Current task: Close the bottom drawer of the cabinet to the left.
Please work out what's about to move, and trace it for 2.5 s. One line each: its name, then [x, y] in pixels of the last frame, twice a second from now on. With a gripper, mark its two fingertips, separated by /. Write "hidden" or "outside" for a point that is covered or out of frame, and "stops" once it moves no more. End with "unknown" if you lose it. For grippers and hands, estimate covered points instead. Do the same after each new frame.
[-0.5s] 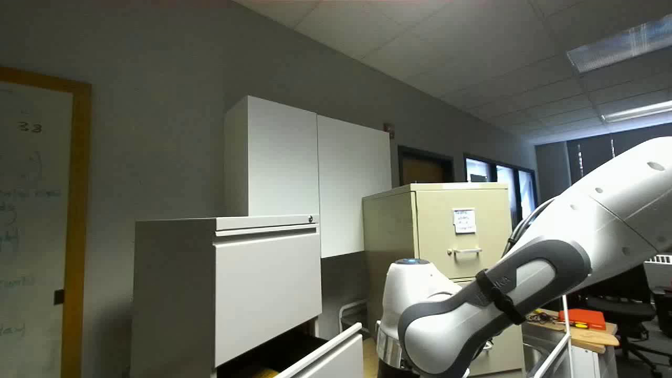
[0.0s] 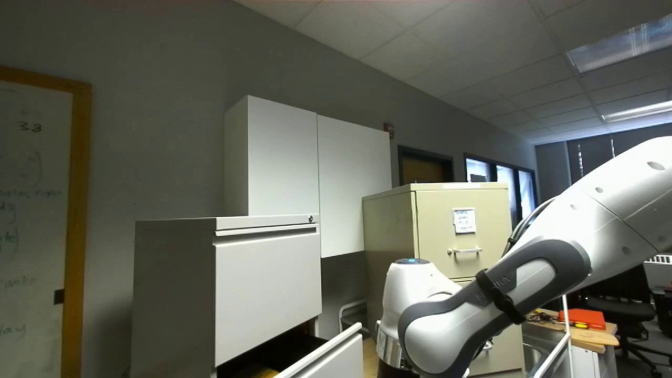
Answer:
light grey cabinet drawer: [310, 359] [310, 359] [310, 359] [305, 359] [295, 360] [288, 360]
robot gripper: outside outside [336, 377]/[340, 376] [324, 373]/[328, 372] [307, 363]/[312, 361] [291, 349]/[295, 347]

